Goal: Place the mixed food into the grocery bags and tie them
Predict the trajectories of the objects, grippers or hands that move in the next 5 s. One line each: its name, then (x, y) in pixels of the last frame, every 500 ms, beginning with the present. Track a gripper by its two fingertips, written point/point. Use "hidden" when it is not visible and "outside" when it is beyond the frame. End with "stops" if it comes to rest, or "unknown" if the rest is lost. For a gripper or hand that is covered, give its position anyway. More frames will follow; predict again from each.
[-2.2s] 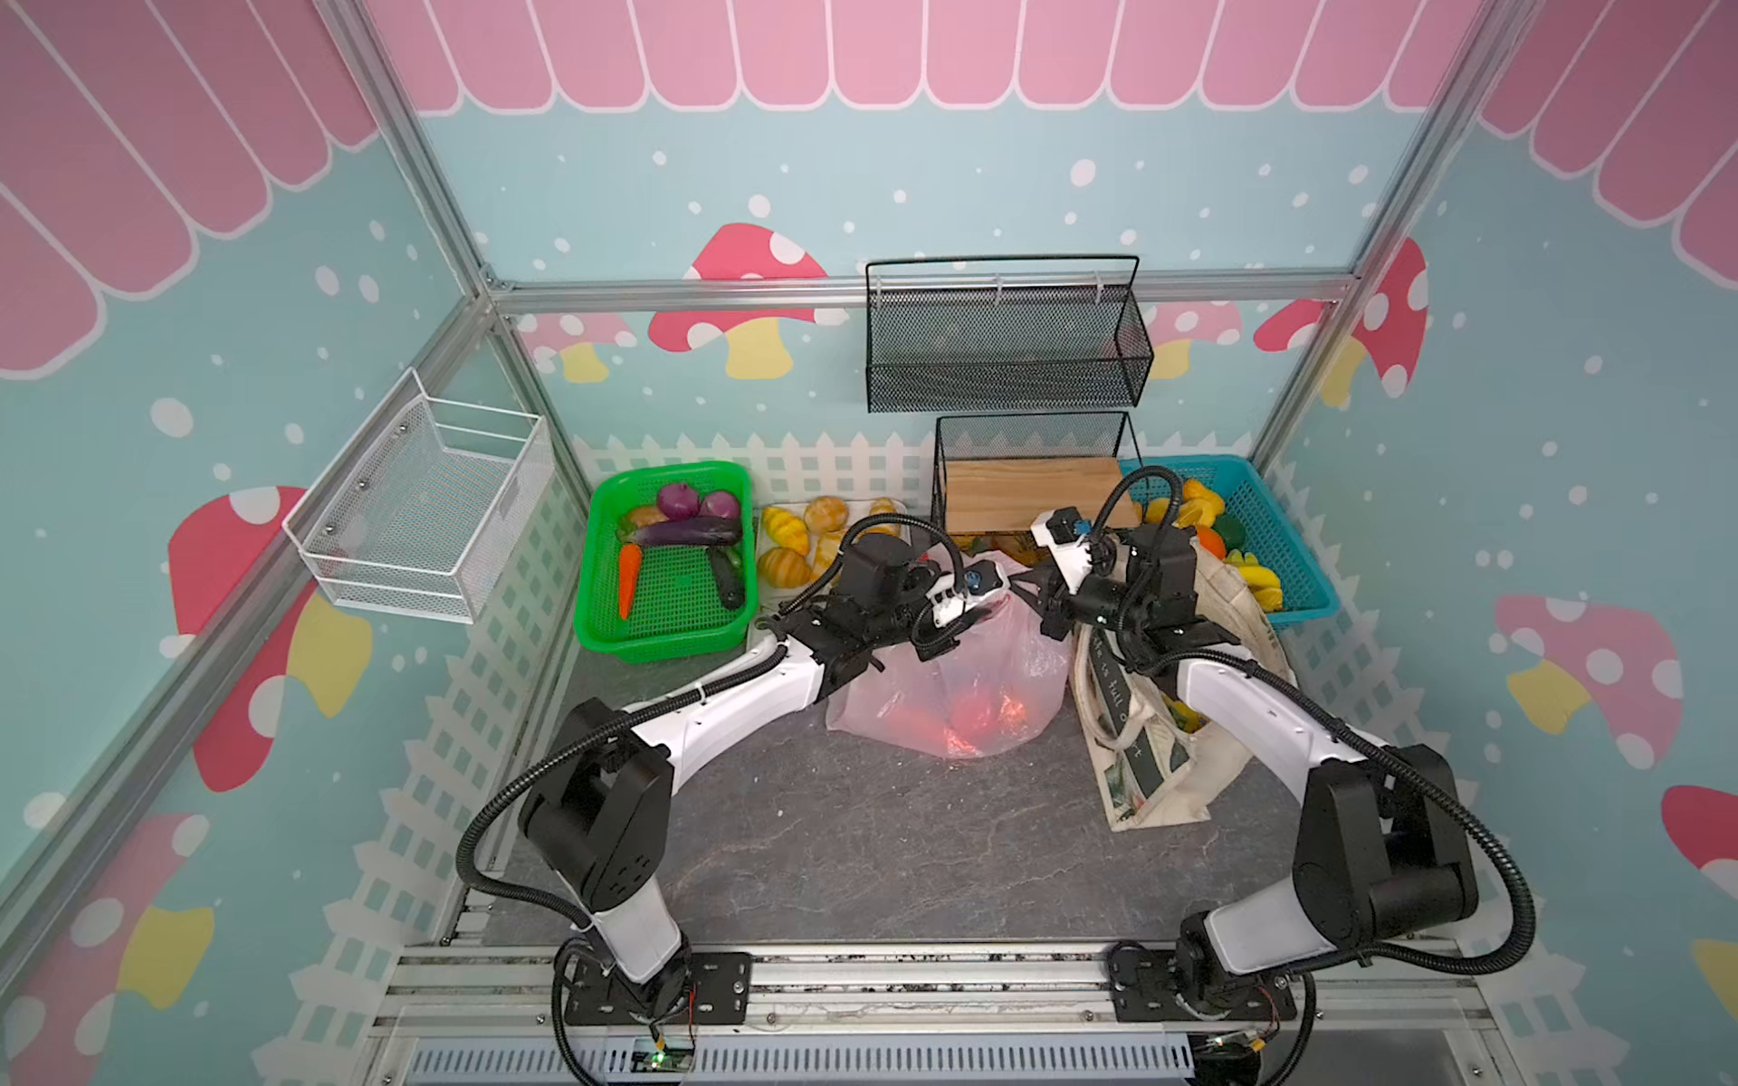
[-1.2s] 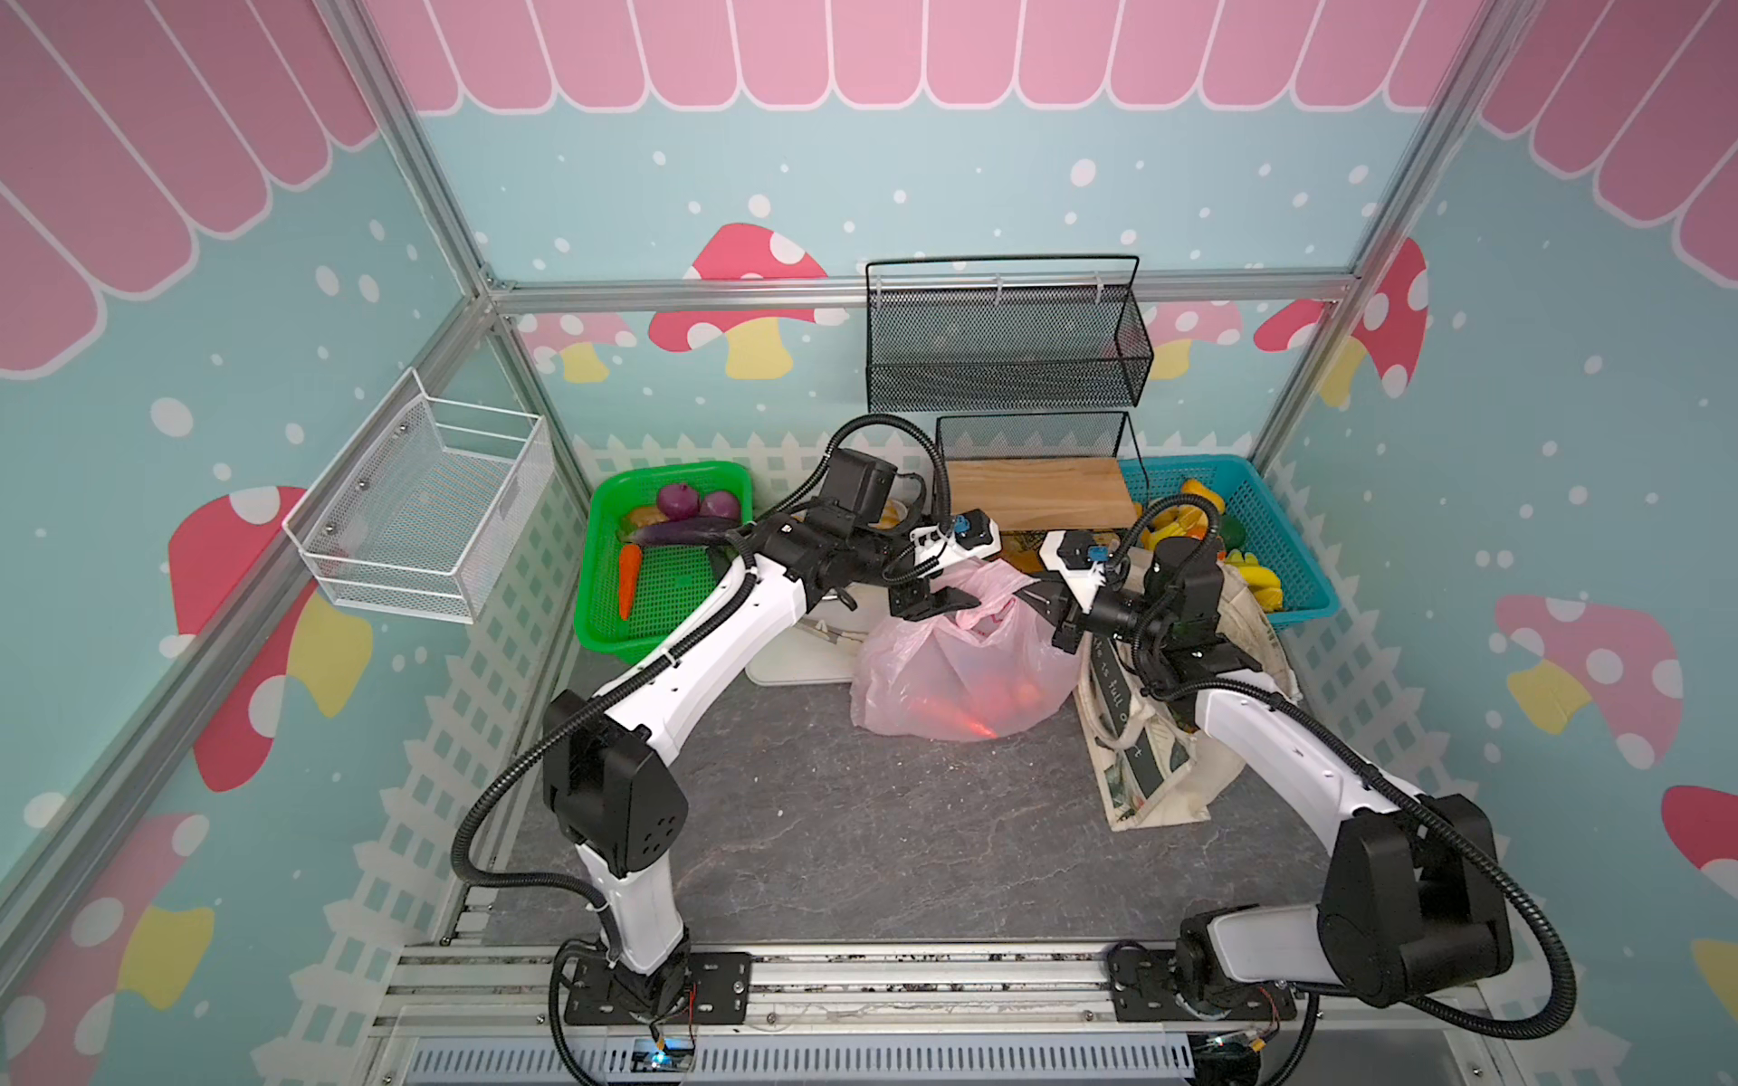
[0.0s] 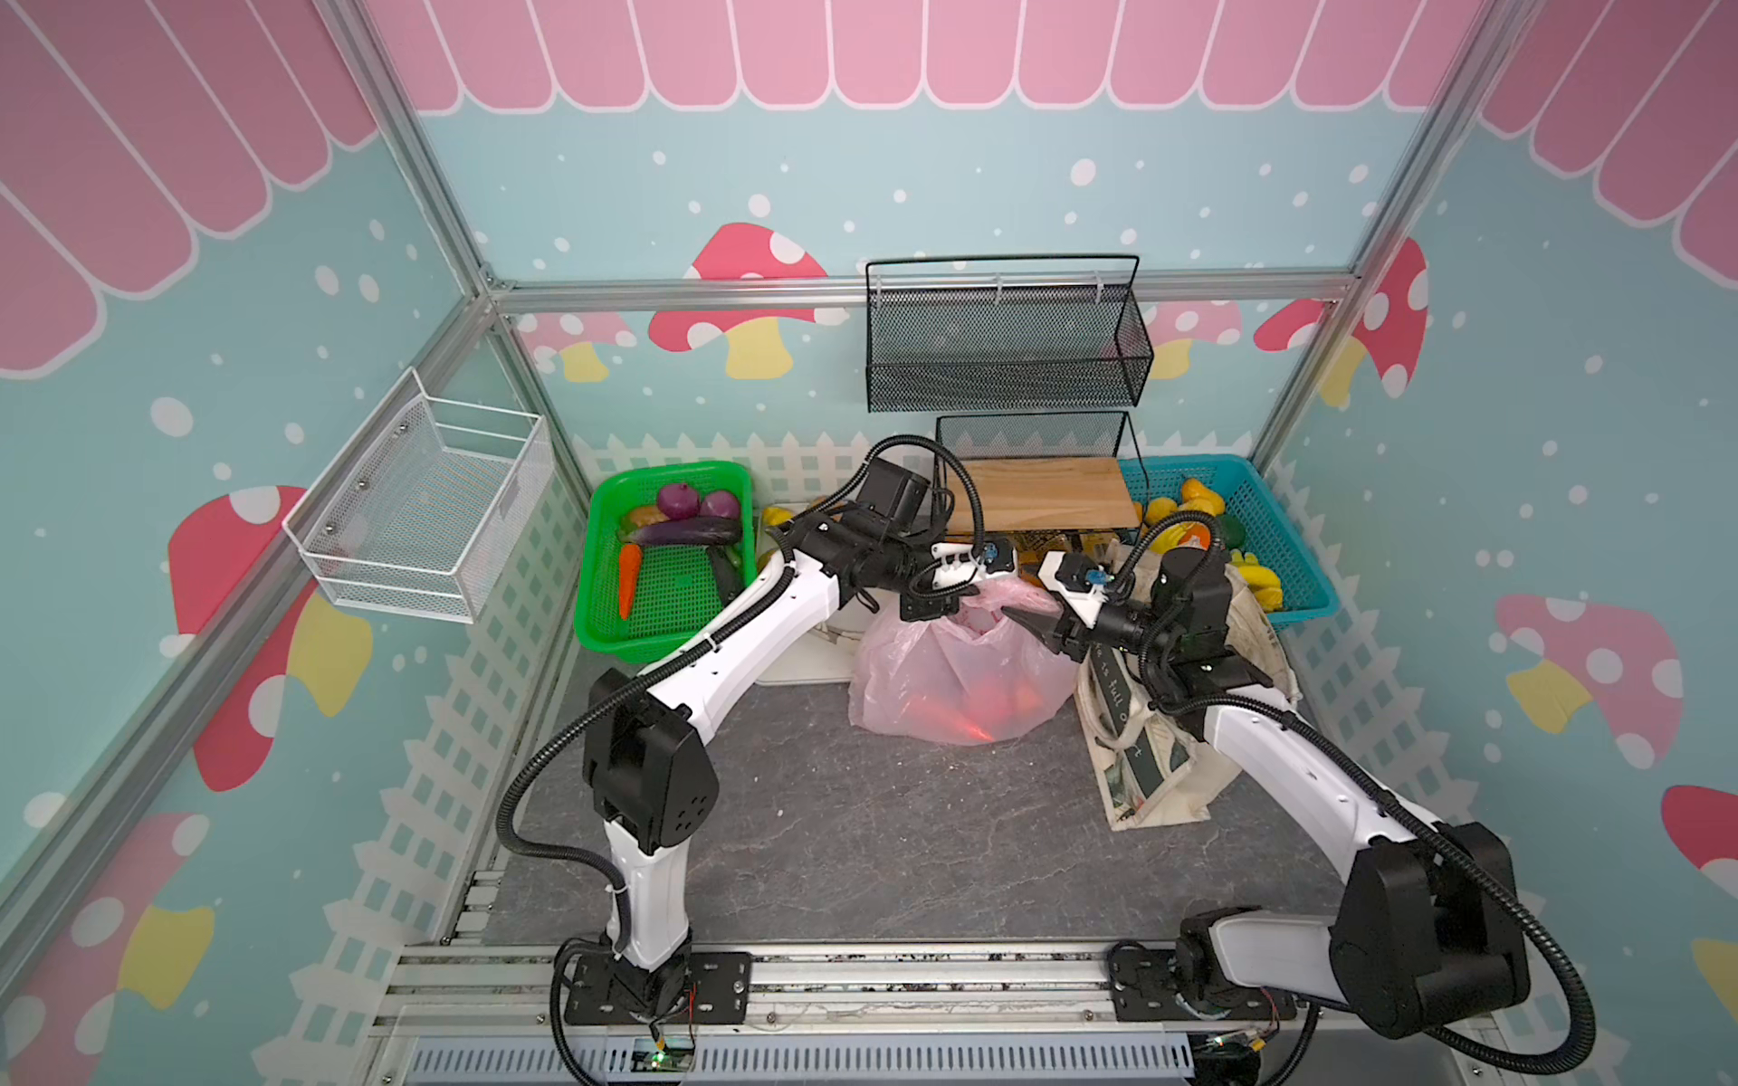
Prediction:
robot's left gripper: (976, 590)/(976, 591) (977, 595)/(977, 595) (977, 593)/(977, 594) (967, 580)/(968, 596) (959, 577)/(960, 579) (968, 579)/(969, 579) (976, 586)/(981, 589) (974, 617)/(990, 625) (904, 600)/(940, 620) (924, 568)/(933, 586) (947, 608)/(947, 625)
robot's right gripper: (1003, 607)/(1022, 568) (994, 607)/(1009, 566) (991, 593)/(999, 569) (994, 580)/(994, 578) (1002, 577)/(1003, 576) (1004, 570)/(1005, 569) (998, 570)/(999, 569) (983, 578)/(984, 576) (986, 590)/(987, 588) stops

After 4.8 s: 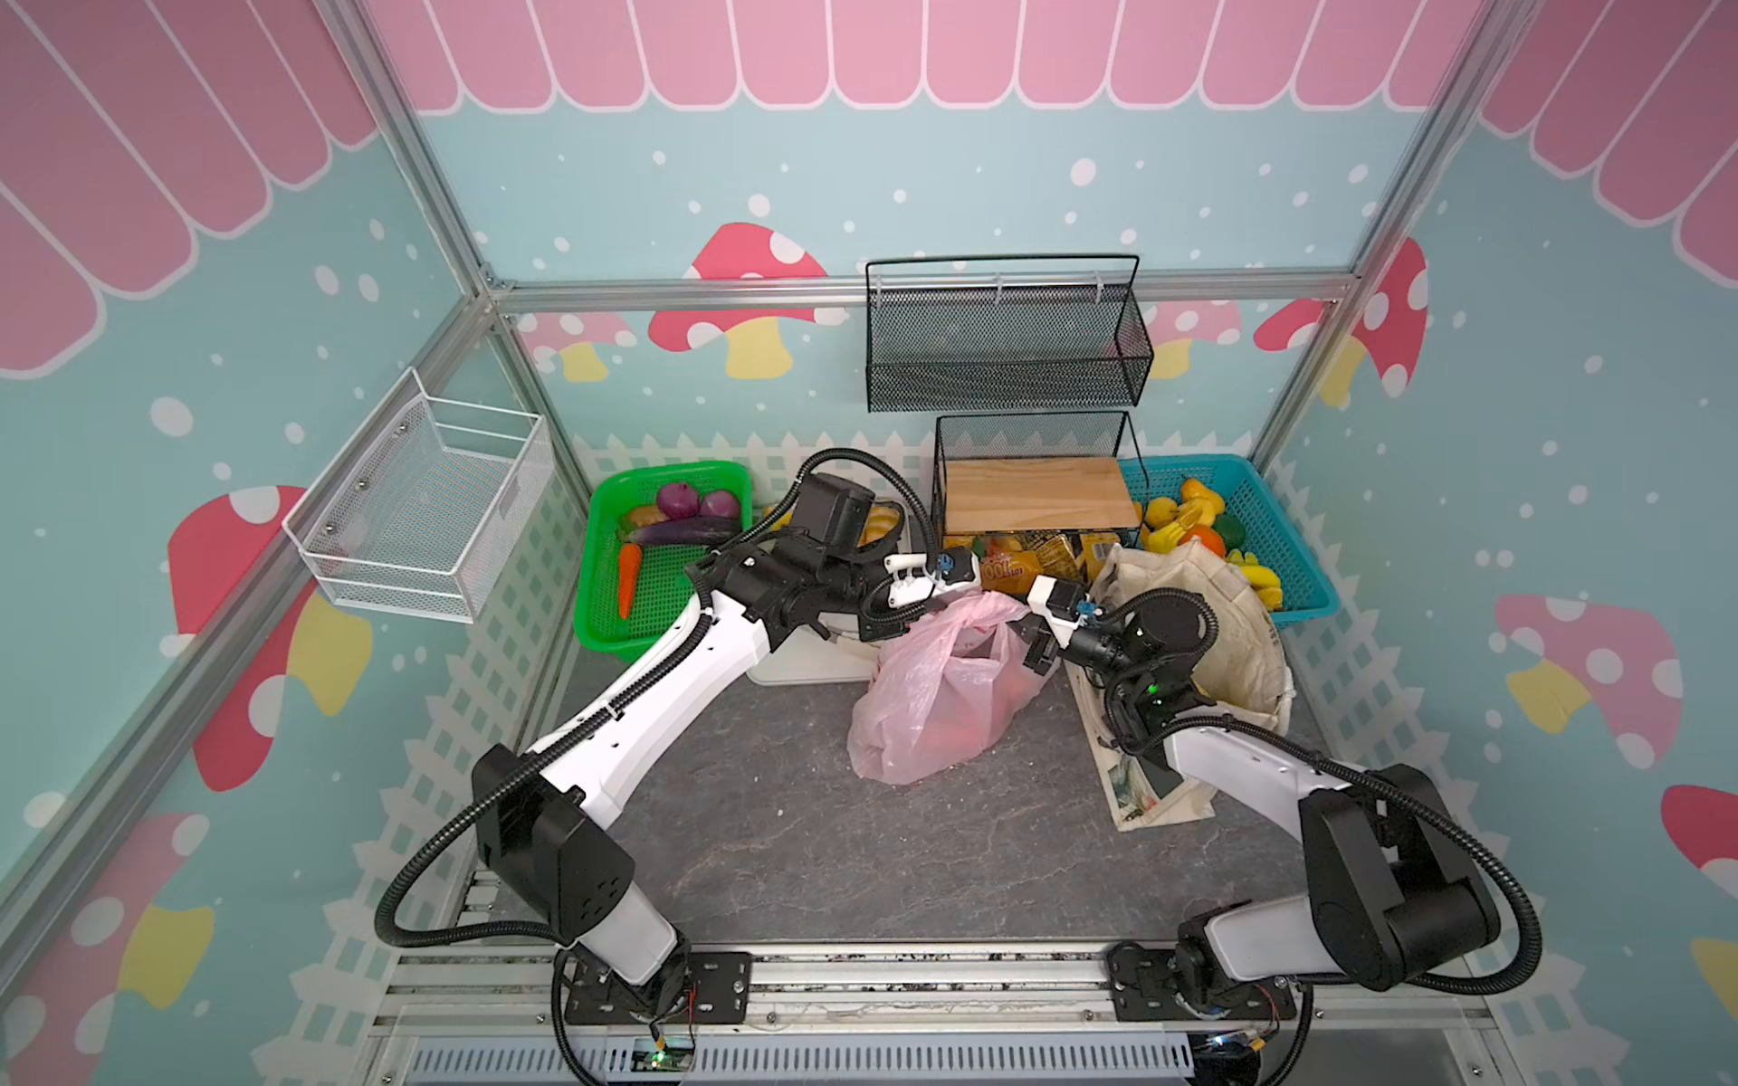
robot's left gripper: (941, 588)/(943, 606) (953, 609)/(952, 630) (963, 602)/(961, 631) (970, 604)/(965, 640) (982, 605)/(981, 630) (969, 599)/(971, 625) (927, 548)/(950, 600) (973, 578)/(987, 621) (974, 593)/(974, 594) stops

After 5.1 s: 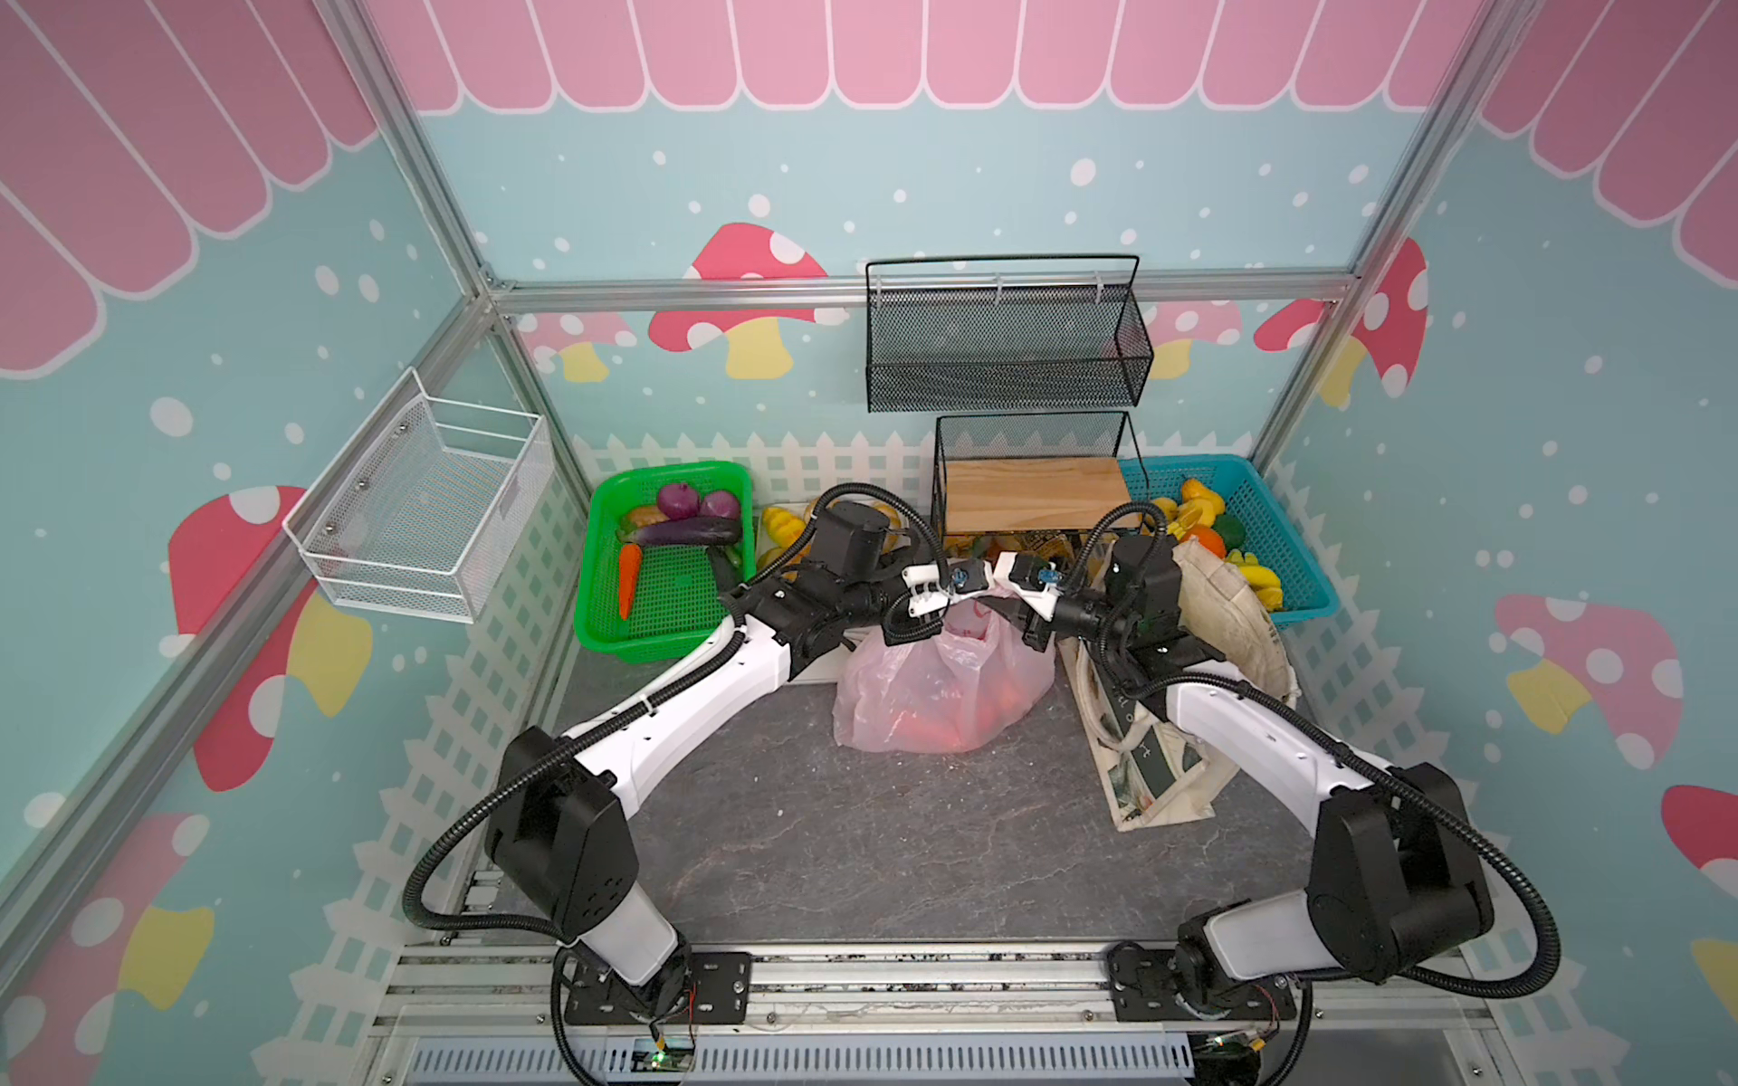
pink plastic bag with food: (942, 676) (945, 676) (954, 668) (956, 675) (934, 696) (923, 703) stops
robot's left gripper: (962, 593)/(962, 593) (945, 577)/(953, 601) (949, 584)/(949, 584) (959, 615)/(960, 615) (972, 635)/(979, 643) (940, 616)/(964, 653) (922, 613)/(934, 636) (935, 605)/(943, 628) (946, 602)/(954, 635) (952, 609)/(955, 621) (948, 618)/(948, 618)

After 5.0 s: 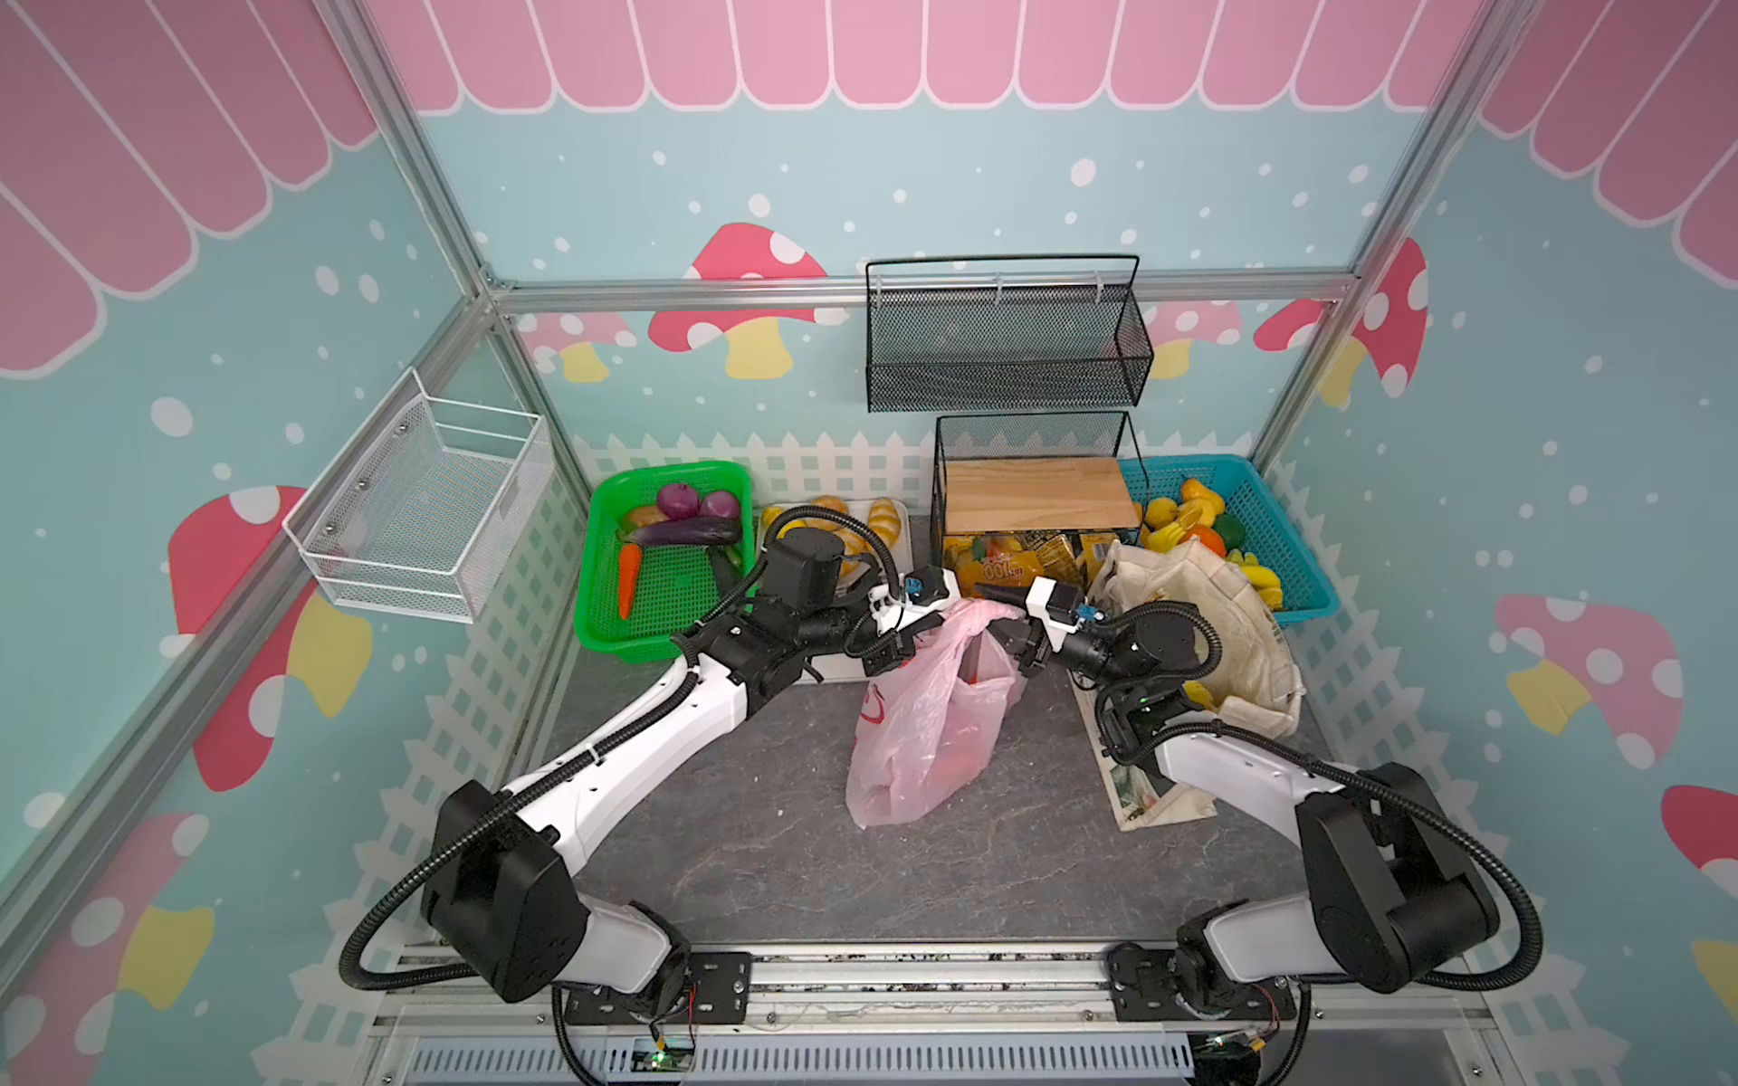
robot's left gripper: (948, 618)/(948, 618) (950, 623)/(950, 624) (953, 619)/(953, 620) (953, 619)/(953, 620) (954, 619)/(954, 620) (954, 619)/(954, 620) (945, 615)/(945, 615) (924, 594)/(925, 594) (838, 602)/(838, 603) (800, 621)/(801, 621) (795, 622)/(796, 622)
robot's right gripper: (966, 603)/(975, 586) (1003, 624)/(1032, 589) (1030, 653)/(1053, 630) (1008, 656)/(1025, 637) (1008, 645)/(1025, 626) (1016, 632)/(1018, 629) (1040, 644)/(1041, 642) (1046, 666)/(1048, 665) (1039, 684)/(1041, 683) (1033, 714)/(1035, 713) (1028, 722)/(1030, 721)

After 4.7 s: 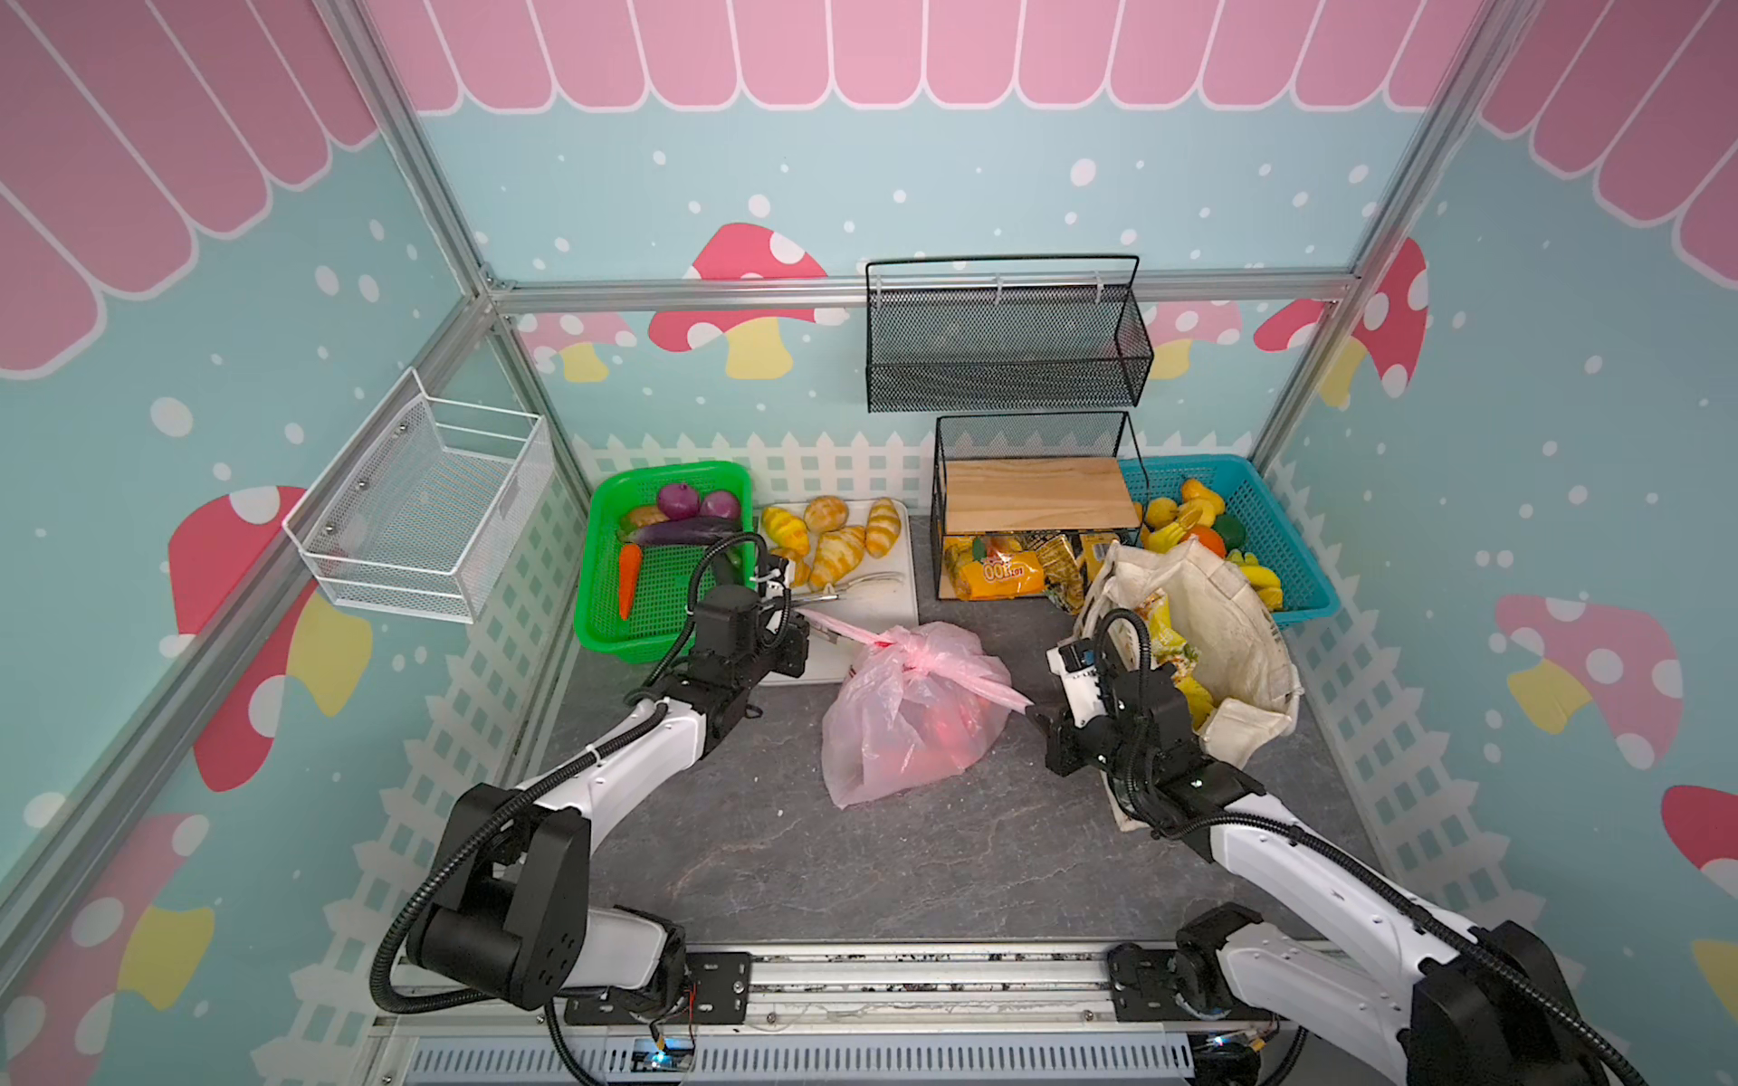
pink plastic bag with food: (912, 711) (911, 711) (910, 712) (909, 716) (895, 713) (865, 696) (840, 661) (834, 629) (850, 621) (865, 613) (925, 585)
cream printed tote bag: (1184, 679) (1184, 679) (1181, 680) (1175, 681) (1160, 682) (1129, 684) (1065, 680) (1023, 675) (1047, 674) (1072, 672) (1087, 671)
robot's left gripper: (799, 614)/(799, 614) (781, 605)/(805, 608) (847, 588)/(907, 622) (894, 634)/(939, 683) (904, 662)/(923, 684) (887, 667)/(888, 668) (813, 605)/(814, 606) (799, 591)/(799, 591) (806, 595)/(807, 595) (811, 580)/(811, 580) (910, 523)/(911, 523)
robot's right gripper: (1030, 711)/(1031, 710) (1021, 714)/(1034, 707) (1033, 619)/(1085, 590) (1100, 610)/(1169, 591) (1105, 638)/(1158, 623) (1113, 646)/(1115, 645) (1034, 651)/(1035, 650) (1057, 623)/(1058, 623) (1062, 628)/(1063, 628) (962, 608)/(977, 606) (1115, 538)/(1170, 535)

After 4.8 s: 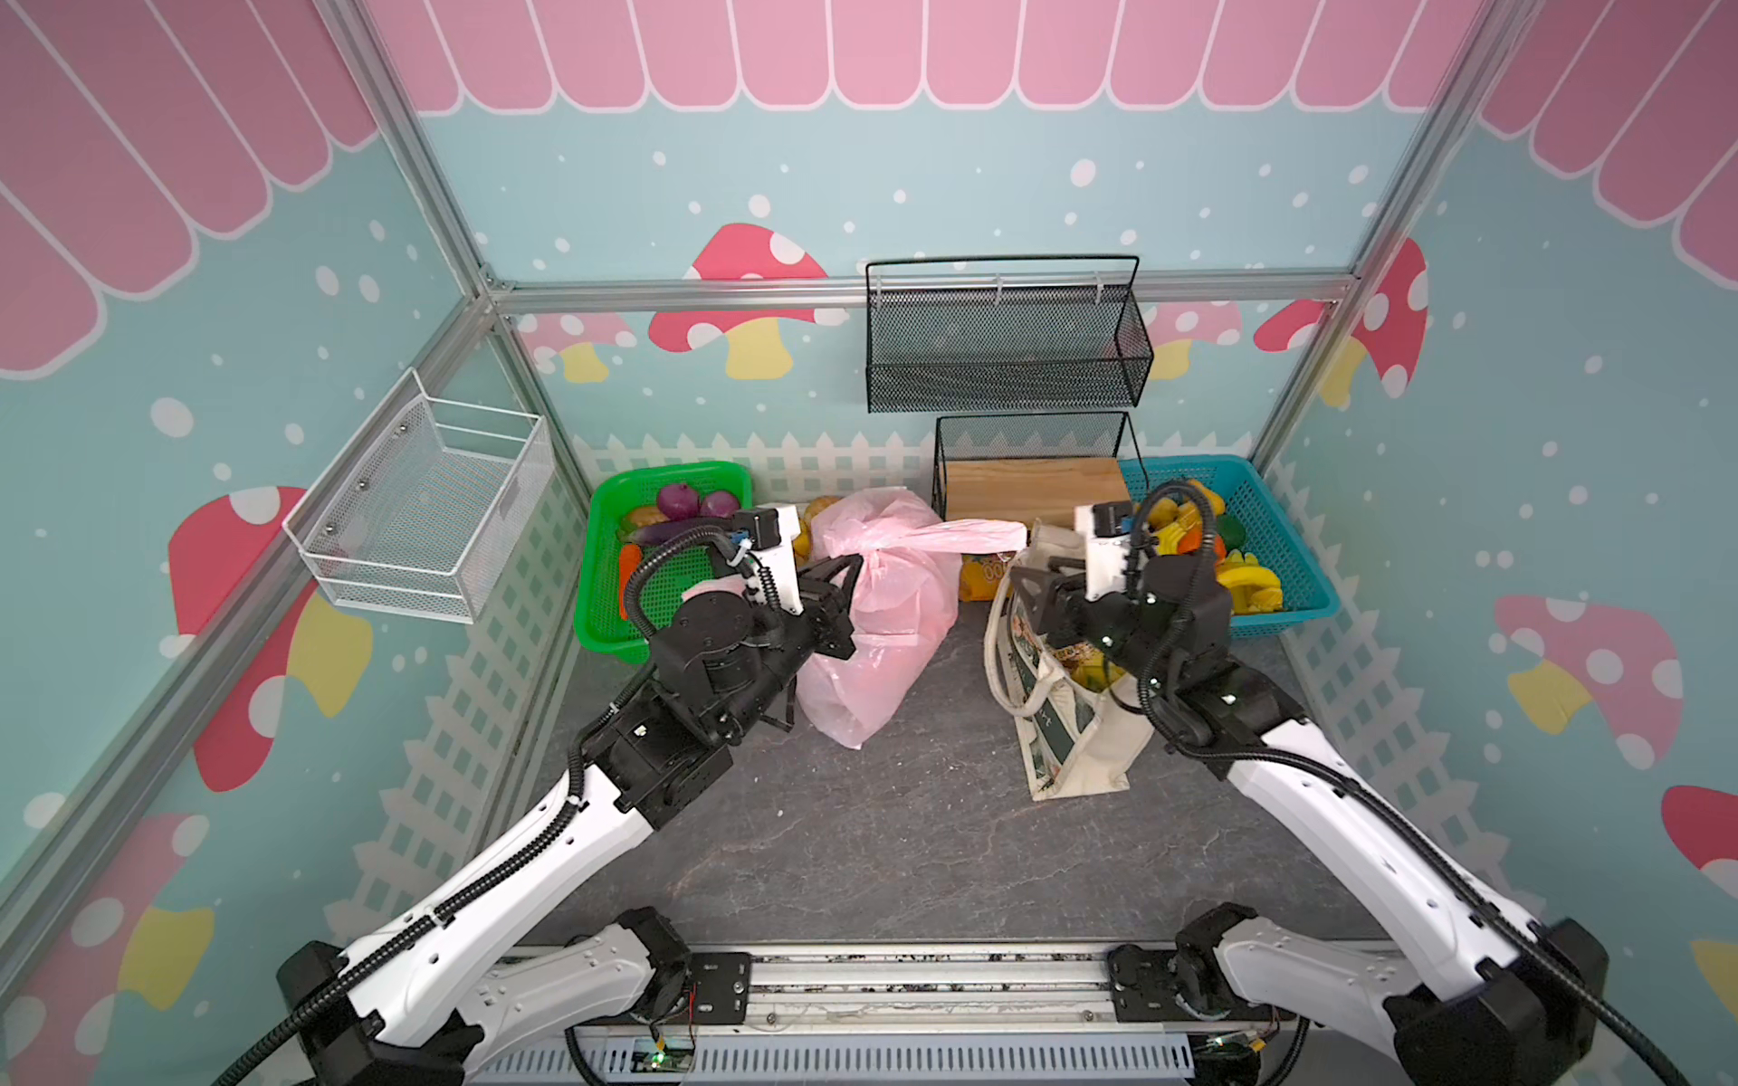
pink plastic bag with food: (874, 608) (1002, 550) (1092, 541) (1117, 592) (1105, 594) (1094, 596) (1090, 599) (1092, 603) (1086, 609) (1072, 619) (1057, 628)
robot's left gripper: (857, 555)/(857, 556) (1011, 480)/(1011, 480) (1094, 468)/(1095, 468) (1094, 580)/(1142, 591) (988, 567)/(1044, 582) (956, 632)/(1004, 640) (976, 589)/(1019, 592) (999, 550)/(1044, 561) (995, 561)/(1042, 575) (970, 585)/(1019, 597) (1012, 625)/(1031, 630)
robot's right gripper: (1011, 572)/(1045, 563) (1207, 540)/(1271, 550) (1222, 566)/(1287, 578) (1210, 571)/(1274, 576) (1087, 570)/(1143, 556) (1083, 590)/(1121, 582) (1071, 620)/(1091, 614) (1065, 641)/(1094, 631) (1074, 576)/(1120, 563) (1052, 611)/(1080, 603) (1046, 624)/(1075, 614)

